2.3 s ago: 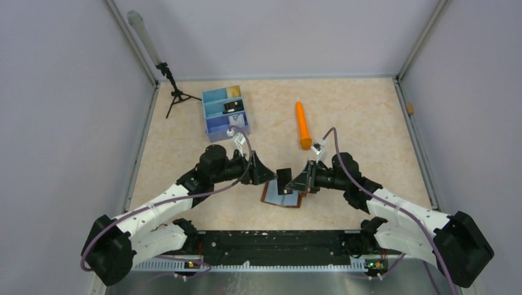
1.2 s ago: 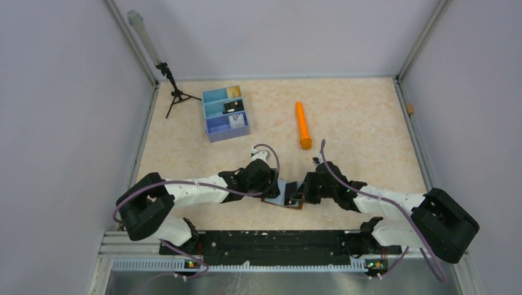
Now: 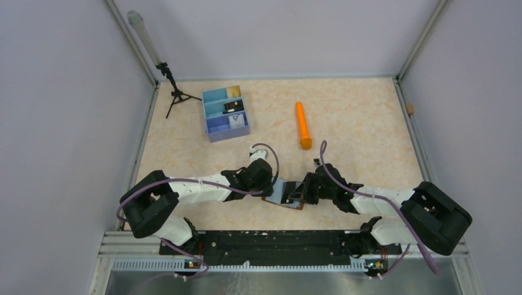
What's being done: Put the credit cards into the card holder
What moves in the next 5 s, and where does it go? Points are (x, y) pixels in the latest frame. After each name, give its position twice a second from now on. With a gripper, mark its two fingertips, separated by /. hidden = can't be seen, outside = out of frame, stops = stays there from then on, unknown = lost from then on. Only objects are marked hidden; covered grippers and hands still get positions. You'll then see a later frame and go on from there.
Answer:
black credit card: (290, 193) (289, 192) (289, 192) (289, 192) (285, 192) (281, 192) stops
robot's left gripper: (266, 190)/(272, 191) (266, 190)/(272, 191) (269, 192)/(273, 192) (271, 192)/(275, 192) (272, 193)/(276, 193) (257, 192)/(273, 191) (215, 131)/(236, 126) (213, 106)/(231, 103) (218, 111)/(235, 108) (221, 112)/(235, 110) (218, 111)/(229, 109)
robot's right gripper: (289, 197)/(289, 197) (287, 197)/(287, 197) (290, 192)/(297, 194) (295, 194)/(299, 195) (287, 195)/(290, 196) (284, 187)/(292, 188) (294, 170)/(306, 172) (292, 174)/(303, 175) stops

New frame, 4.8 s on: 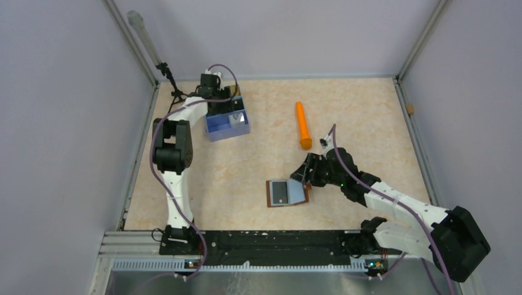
black credit card: (232, 105) (232, 105) (231, 105) (230, 105) (228, 106) (226, 106) (225, 106) (225, 105) (222, 102) (222, 97) (221, 88)
robot's left gripper: (220, 112)/(232, 109) (219, 110)/(232, 108) (219, 107)/(230, 105) (219, 107)/(227, 106) (215, 109)/(219, 108) (218, 106)/(225, 104) (222, 108)/(228, 106) (223, 106)/(225, 106) (216, 101)/(216, 101) (217, 95)/(217, 95) (210, 75)/(210, 75)

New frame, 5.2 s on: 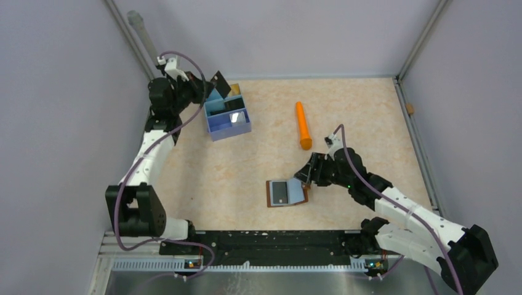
black credit card: (220, 84) (270, 160) (280, 177) (284, 180) (283, 179) (279, 179) (276, 184) (275, 188) (277, 189) (283, 190) (285, 191)
robot's left gripper: (215, 84)/(215, 84) (265, 158)/(265, 158) (275, 174)/(275, 174) (278, 177)/(280, 178) (282, 181)/(283, 181) (276, 180)/(276, 180) (273, 187)/(273, 187) (273, 188)/(273, 188) (276, 189)/(276, 189) (283, 191)/(283, 191) (284, 191)/(284, 191)
robot's right gripper: (295, 174)/(306, 175) (293, 178)/(303, 176) (288, 188)/(291, 185) (286, 187)/(286, 187) (286, 185)/(286, 185) (294, 182)/(305, 180) (298, 189)/(315, 188) (297, 189)/(310, 188) (304, 189)/(310, 189) (307, 189)/(309, 189) (308, 190)/(310, 190)

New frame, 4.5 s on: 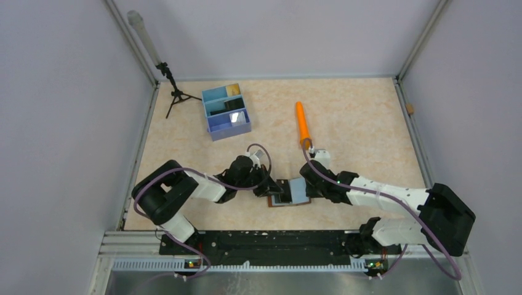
black credit card: (283, 191) (285, 191) (285, 192) (286, 192) (287, 192) (288, 192) (291, 192) (295, 192) (300, 193) stops
robot's left gripper: (283, 191)/(283, 191) (284, 191)/(284, 191) (285, 193)/(285, 193) (289, 193)/(289, 193) (294, 193)/(294, 193) (290, 189)/(295, 187) (281, 188)/(291, 186) (289, 189)/(297, 188) (294, 190)/(302, 189) stops

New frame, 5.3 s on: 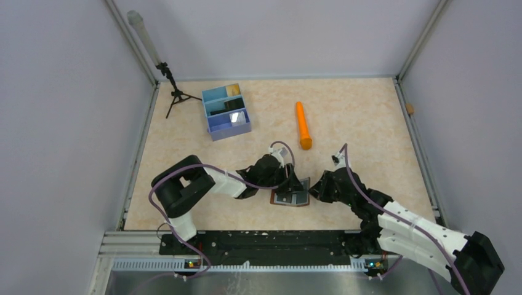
black credit card: (301, 192) (299, 191) (299, 190) (299, 190) (298, 190) (297, 190) (297, 189) (294, 186) stops
robot's left gripper: (297, 191)/(305, 190) (292, 190)/(303, 189) (290, 190)/(302, 190) (289, 190)/(300, 190) (282, 191)/(295, 191) (287, 190)/(301, 193) (287, 192)/(301, 195) (282, 190)/(297, 192) (274, 187)/(290, 189) (258, 178)/(281, 179) (224, 118)/(246, 114)
robot's right gripper: (308, 190)/(309, 190) (306, 188)/(306, 189) (305, 187)/(306, 187) (305, 187)/(306, 187) (306, 187)/(306, 187) (306, 186)/(306, 187) (306, 187)/(306, 187) (309, 187)/(309, 188) (310, 187)/(311, 187) (319, 185)/(332, 189) (317, 168)/(338, 171)

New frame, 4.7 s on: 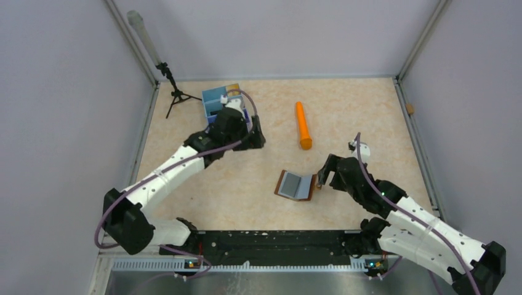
silver credit card: hidden (237, 118) (237, 118) (237, 117) (237, 117) (235, 117) (231, 118) (222, 109) (225, 109) (260, 134) (289, 157)
robot's left gripper: (241, 142)/(264, 140) (224, 117)/(243, 114) (225, 122)/(241, 120) (227, 121)/(237, 120) (229, 121)/(235, 120) (229, 121)/(230, 121) (224, 123)/(224, 123) (218, 114)/(218, 114) (221, 110)/(221, 110) (254, 125)/(254, 125) (281, 157)/(281, 157)
robot's right gripper: (319, 172)/(339, 177) (315, 166)/(336, 169) (315, 170)/(334, 172) (314, 171)/(333, 173) (313, 173)/(331, 175) (313, 173)/(331, 175) (313, 173)/(331, 175) (313, 173)/(331, 175) (312, 174)/(330, 175) (303, 170)/(319, 166) (302, 166)/(315, 159)

